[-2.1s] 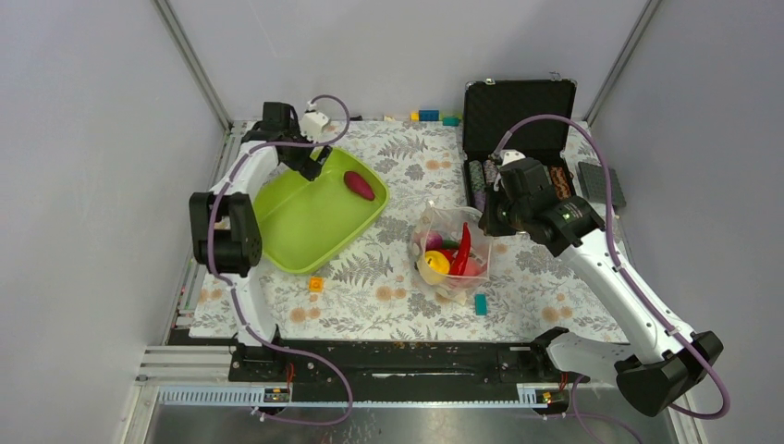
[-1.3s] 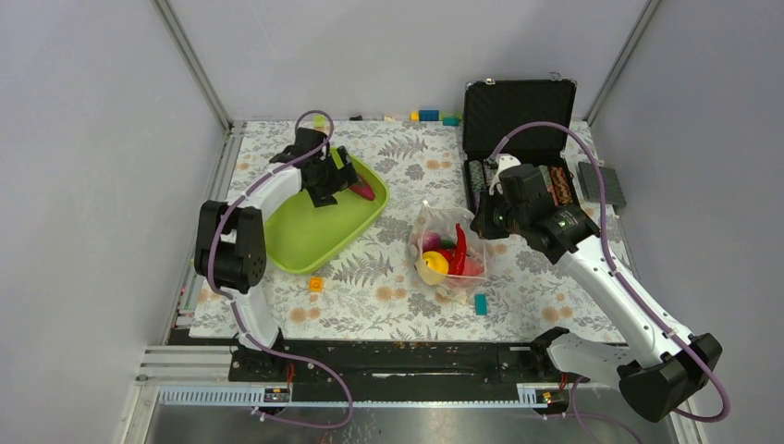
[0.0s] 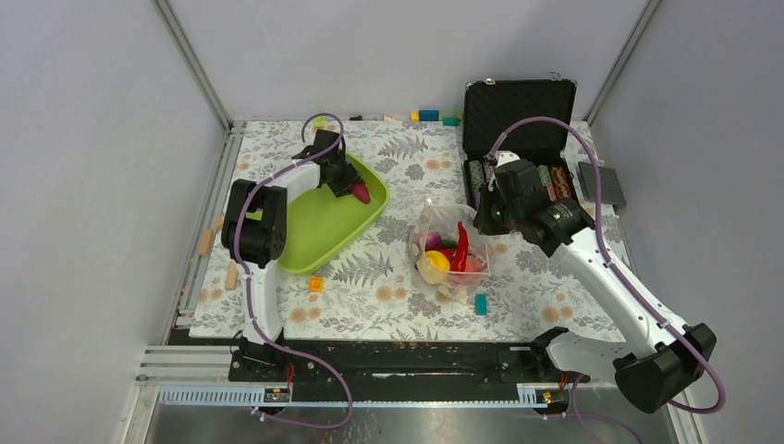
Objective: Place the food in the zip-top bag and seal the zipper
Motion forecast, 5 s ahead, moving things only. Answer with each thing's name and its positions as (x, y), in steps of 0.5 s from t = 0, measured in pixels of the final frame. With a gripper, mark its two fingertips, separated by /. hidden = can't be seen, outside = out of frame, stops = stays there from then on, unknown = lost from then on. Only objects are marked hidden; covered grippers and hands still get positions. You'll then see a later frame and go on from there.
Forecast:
purple sweet potato: (358, 190) (359, 230) (337, 234) (391, 220) (449, 225) (462, 259) (464, 268) (460, 264) (457, 262) (461, 261) (469, 262)
green plastic tray: (317, 211) (327, 222) stops
red chili pepper: (461, 248) (461, 248) (461, 250) (460, 251) (458, 254) (457, 251) (453, 249) (447, 247) (445, 245) (447, 245) (452, 248)
robot's left gripper: (353, 191)/(362, 183) (353, 231)/(366, 226) (325, 239)/(339, 235) (383, 207)/(395, 210) (457, 224)/(463, 237) (450, 225)/(465, 255) (381, 183)/(402, 215) (403, 203)/(405, 233) (409, 207)/(401, 231) (414, 225)/(414, 225) (415, 220)/(416, 221)
robot's right gripper: (476, 222)/(476, 222) (474, 219)/(474, 219) (473, 223)/(473, 223) (470, 224)/(470, 224) (471, 225)/(471, 225) (471, 225)/(471, 225) (467, 226)/(467, 226) (452, 218)/(452, 218) (451, 216)/(451, 216) (452, 215)/(452, 215) (456, 216)/(479, 207)

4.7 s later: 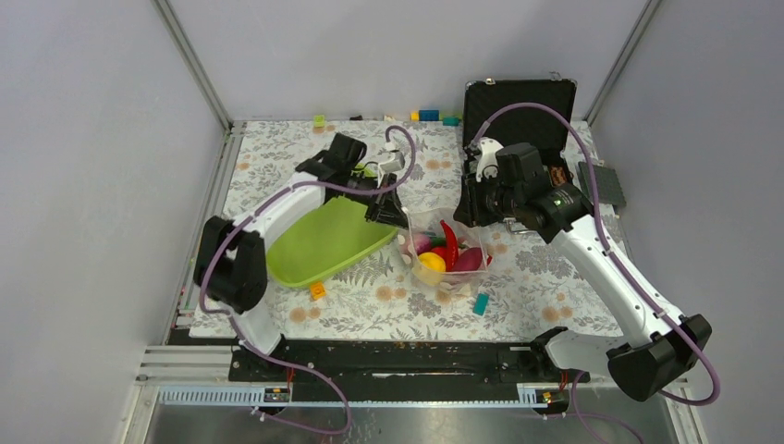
purple sweet potato: (467, 261) (472, 263) (452, 252) (443, 252) stops
clear polka-dot zip-top bag: (446, 250) (449, 250) (424, 251) (413, 258) (409, 261) stops
yellow toy fruit: (430, 266) (432, 264) (416, 260) (414, 265) (413, 268) (412, 268) (412, 269) (412, 271) (415, 273) (411, 276) (408, 273)
red chili pepper: (450, 247) (455, 250) (437, 246) (429, 250) stops
robot's left gripper: (412, 226)/(412, 226) (420, 221)/(420, 221) (410, 223)/(410, 223) (408, 238)/(408, 238) (405, 239)/(405, 239) (402, 240)/(403, 240) (402, 241)/(403, 242) (400, 234)/(410, 250) (413, 245)/(414, 246) (407, 244)/(407, 245) (401, 240)/(402, 242)
robot's right gripper: (454, 216)/(462, 213) (454, 218)/(476, 201) (424, 224)/(434, 197) (415, 234)/(414, 204) (405, 231)/(405, 212) (403, 230)/(402, 218) (398, 228)/(398, 228) stops

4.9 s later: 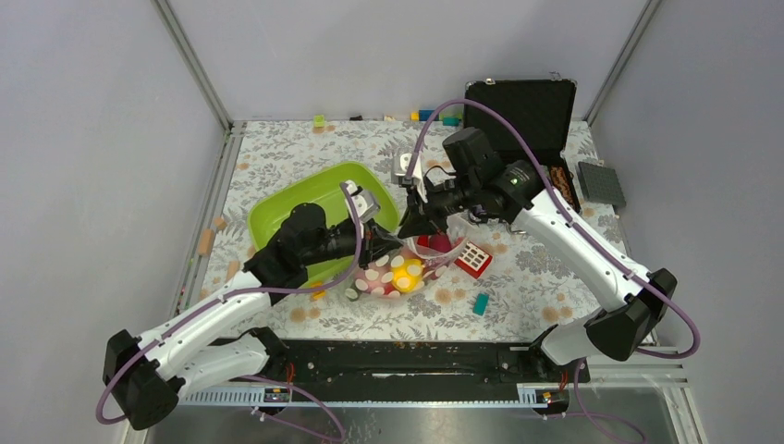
purple sweet potato: (436, 248) (457, 253) (445, 248) (450, 255) (446, 255) (445, 256) (449, 256) (451, 257) (455, 261) stops
clear polka-dot zip-top bag: (407, 265) (431, 255) (420, 260) (420, 266) (413, 268) (410, 270) (413, 270) (416, 269) (424, 265) stops
red chili pepper: (424, 251) (443, 247) (434, 249) (437, 254) (433, 257) (431, 258) (435, 255) (436, 256) (442, 255) stops

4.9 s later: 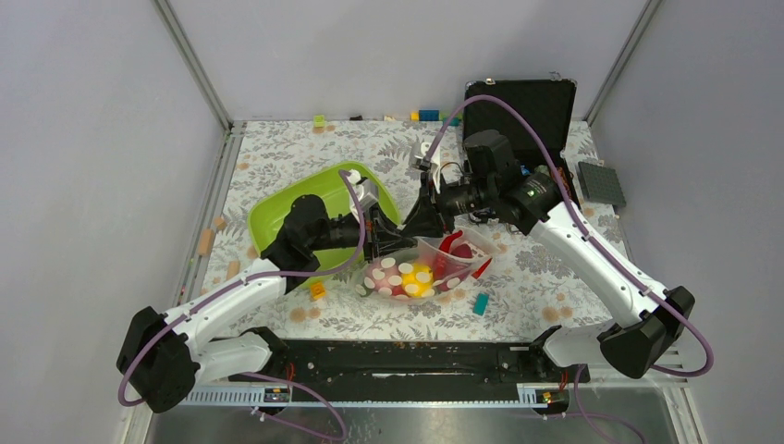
purple sweet potato: (457, 261) (451, 260) (446, 258) (442, 258) (438, 259) (438, 251) (441, 249) (435, 252) (435, 255) (445, 261) (458, 272)
clear polka-dot zip-top bag: (425, 267) (418, 269) (412, 271) (408, 271) (401, 269) (400, 258) (402, 255) (399, 255) (400, 255) (407, 256) (424, 270)
yellow toy fruit: (418, 281) (414, 281) (411, 281) (408, 281) (402, 279) (395, 264) (395, 260) (387, 260) (387, 259) (396, 259) (415, 264)
red chili pepper: (443, 255) (438, 257) (432, 260) (428, 260) (423, 262) (421, 255) (423, 255) (415, 261) (414, 263) (422, 264) (432, 281)
robot's left gripper: (418, 242)/(418, 242) (417, 237)/(417, 238) (409, 238)/(409, 239) (406, 239)/(407, 239) (399, 238)/(399, 239) (370, 230)/(371, 230) (358, 226)/(358, 226) (382, 205)/(402, 236) (404, 216)/(411, 250) (397, 214)/(403, 258) (392, 208)/(400, 255)
robot's right gripper: (401, 232)/(402, 228) (404, 226)/(404, 225) (405, 232)/(405, 231) (404, 235)/(404, 234) (414, 237)/(414, 236) (434, 232)/(434, 230) (442, 229)/(442, 228) (423, 223)/(424, 222) (422, 235)/(422, 234) (431, 231)/(432, 229) (454, 243)/(455, 241)

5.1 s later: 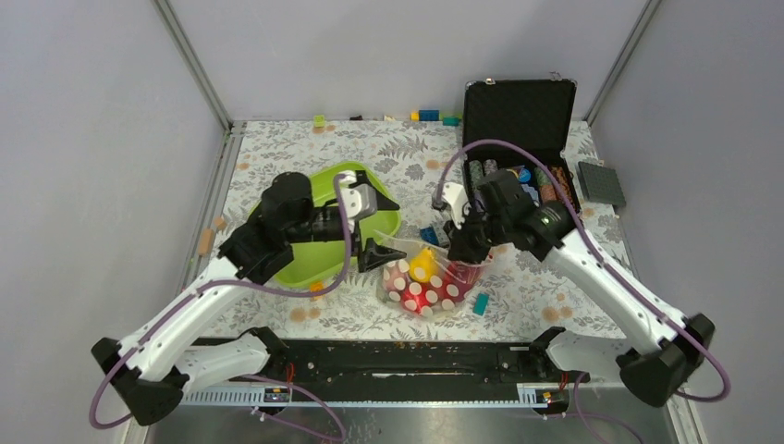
purple sweet potato: (462, 275) (445, 278) (449, 276) (450, 277) (451, 275) (451, 275) (453, 274) (453, 272) (454, 270) (449, 266) (444, 261)
clear polka-dot zip-top bag: (431, 277) (405, 287) (411, 287) (412, 285) (413, 283) (414, 281) (418, 278) (419, 279) (418, 280) (413, 276) (410, 273)
yellow toy fruit: (423, 266) (397, 284) (404, 282) (405, 279) (405, 278) (405, 277) (409, 275) (409, 278) (409, 280) (403, 275) (397, 274)
red chili pepper: (435, 289) (416, 296) (424, 294) (426, 293) (426, 291) (427, 288) (432, 283) (433, 283) (433, 284) (428, 279) (423, 274)
robot's left gripper: (400, 208)/(407, 253) (428, 224)/(430, 257) (429, 229)/(431, 259) (432, 236)/(434, 254) (420, 242)/(424, 262) (419, 257)/(421, 264) (425, 259)/(425, 259) (424, 260)/(424, 260) (424, 261)/(424, 262) (414, 255)/(414, 256) (403, 252)/(404, 252)
robot's right gripper: (449, 255)/(450, 254) (434, 259)/(434, 257) (436, 254)/(436, 253) (437, 257)/(438, 255) (438, 256)/(438, 254) (435, 258)/(435, 256) (442, 252)/(455, 232) (448, 258)/(461, 234) (436, 247)/(437, 246) (452, 242)/(452, 242) (465, 236)/(465, 236)

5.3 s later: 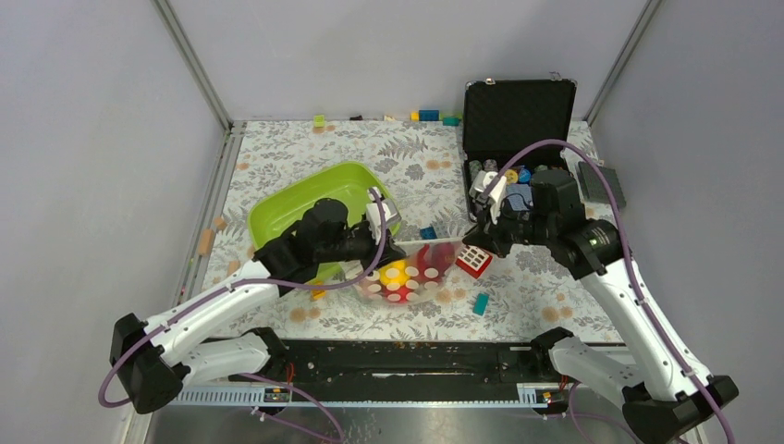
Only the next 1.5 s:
purple sweet potato: (441, 258) (457, 269) stops
clear polka-dot zip-top bag: (408, 271) (419, 284) stops
yellow toy fruit: (393, 274) (409, 278) stops
robot's left gripper: (404, 253)/(405, 254) (402, 250)/(418, 277) (368, 173)/(399, 189) (272, 190)/(302, 169)
robot's right gripper: (466, 236)/(466, 236) (472, 254)/(483, 235) (487, 213)/(522, 194) (555, 178)/(593, 193)

